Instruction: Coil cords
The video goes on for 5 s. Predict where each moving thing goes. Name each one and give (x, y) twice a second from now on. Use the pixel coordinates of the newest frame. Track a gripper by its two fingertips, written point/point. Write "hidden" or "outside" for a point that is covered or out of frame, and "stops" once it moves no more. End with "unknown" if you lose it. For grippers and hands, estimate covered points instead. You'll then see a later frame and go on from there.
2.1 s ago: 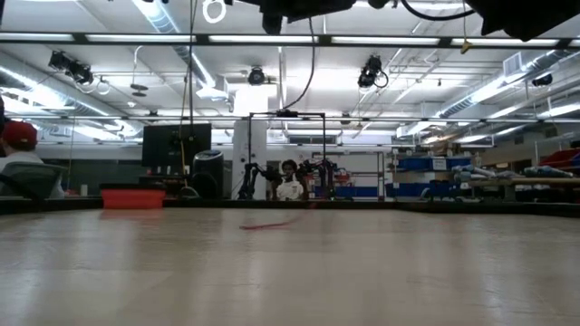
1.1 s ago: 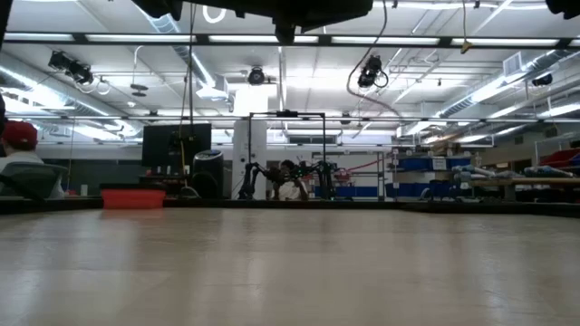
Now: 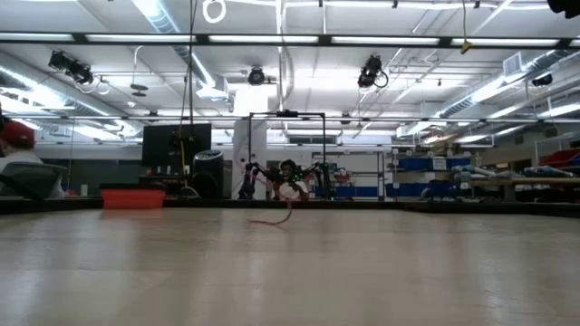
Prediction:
red cord: (270, 131) (271, 112) (290, 16) (306, 58) (321, 100) (326, 113) (322, 111) (333, 101) (325, 94) (295, 92) (265, 90)

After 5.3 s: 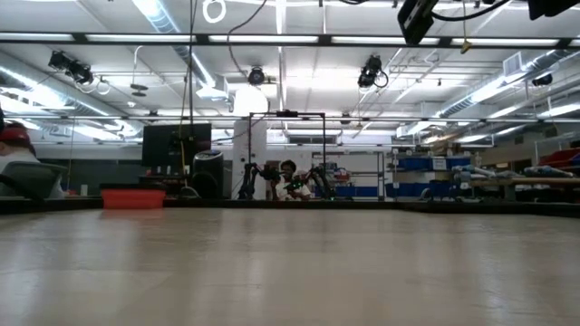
red cord: (246, 89) (286, 119) (326, 150) (341, 151) (346, 149) (346, 152) (343, 155) (342, 156) (340, 157) (338, 159) (331, 159)
robot's right gripper: outside outside outside outside outside outside (389, 27)/(388, 33) (380, 51)/(381, 54) (372, 44)/(374, 45) (362, 56)/(365, 57) (348, 48)/(348, 48)

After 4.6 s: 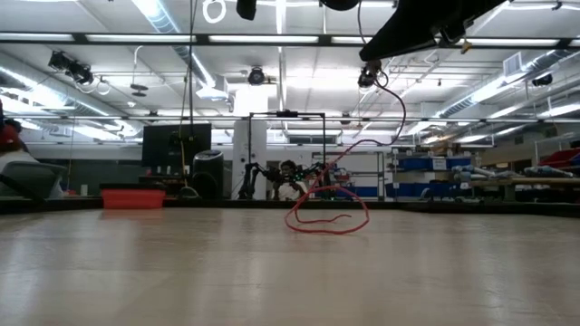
red cord: (337, 159) (329, 160) (320, 162) (321, 160) (331, 158) (339, 155) (336, 153) stops
black spool: (340, 0) (341, 4) (344, 13) (344, 14) (341, 7) (338, 1) (341, 0) (343, 0) (346, 0) (354, 0) (357, 0)
robot's left gripper: outside outside (329, 5)/(329, 5) (324, 22)/(325, 21) (320, 5)/(320, 5) outside outside outside outside outside outside
robot's right gripper: (363, 57)/(364, 57) (340, 36)/(340, 36) (320, 10)/(320, 10) outside outside (400, 49)/(400, 50) (409, 55)/(411, 57) (404, 79)/(406, 84) (393, 41)/(393, 48) (396, 44)/(396, 50) (403, 50)/(402, 53)

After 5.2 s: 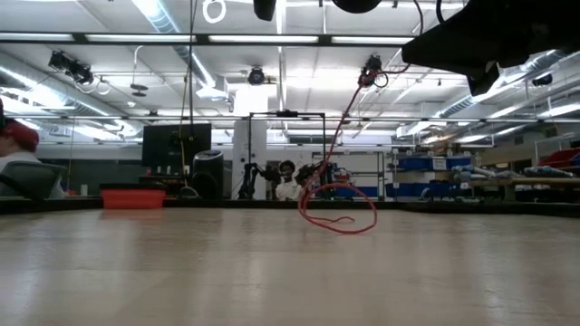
red cord: (338, 149) (333, 153) (330, 157) (327, 154) (322, 149) (326, 150) (333, 155) (341, 164) (343, 176) (326, 185) (330, 187)
black spool: (357, 0) (360, 0) (369, 1) (375, 3) (375, 7) (376, 26) (373, 38) (364, 46) (352, 58) (342, 73) (348, 69)
robot's left gripper: outside outside outside outside (361, 1)/(361, 1) (357, 26)/(357, 26) (355, 34)/(355, 34) (346, 43)/(346, 43) (339, 49)/(339, 49) (330, 61)/(330, 61) (337, 57)/(337, 57)
robot's right gripper: (403, 52)/(403, 57) (398, 58)/(398, 58) (367, 44)/(367, 44) (361, 52)/(361, 52) (350, 21)/(350, 21) (355, 6)/(355, 6) (364, 4)/(364, 4) (370, 9)/(370, 9) (379, 23)/(380, 24) (400, 39)/(400, 44) (358, 86)/(361, 88)

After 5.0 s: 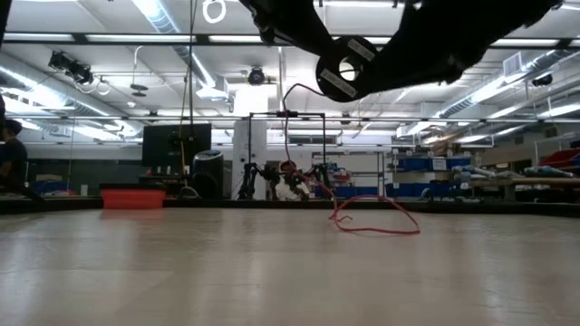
red cord: (330, 187) (333, 186) (336, 184) (343, 180) (343, 178) (344, 177) (346, 177) stops
black spool: (348, 69) (349, 59) (351, 44) (359, 24) (364, 15) stops
robot's left gripper: (337, 57)/(337, 57) (333, 54)/(333, 54) (336, 32)/(336, 32) (345, 8)/(345, 8) outside stops
robot's right gripper: (358, 86)/(361, 88) (337, 99)/(344, 100) (351, 89)/(358, 92) (340, 88)/(346, 91) (326, 69)/(331, 72) (338, 81)/(342, 83) (346, 90)/(350, 90) (334, 80)/(337, 81) (392, 63)/(397, 66) (366, 77)/(372, 80) (360, 81)/(362, 83)

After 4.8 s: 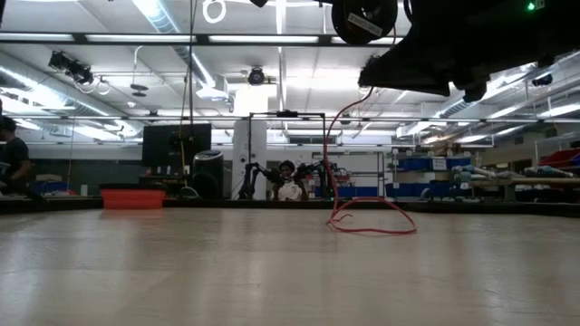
red cord: (350, 177) (346, 176) (333, 167) (315, 145) (334, 151) (374, 146) (392, 152) (387, 152) (382, 152) (376, 146) (382, 148)
black spool: (364, 13) (365, 13) (365, 11) (366, 8) (371, 4) (372, 2) (357, 4) (354, 2) (352, 0) hidden hidden
robot's right gripper: (363, 78)/(368, 81) (350, 74)/(350, 74) (325, 65)/(326, 65) outside outside outside outside (414, 46)/(416, 46) (416, 60)/(417, 61) outside outside

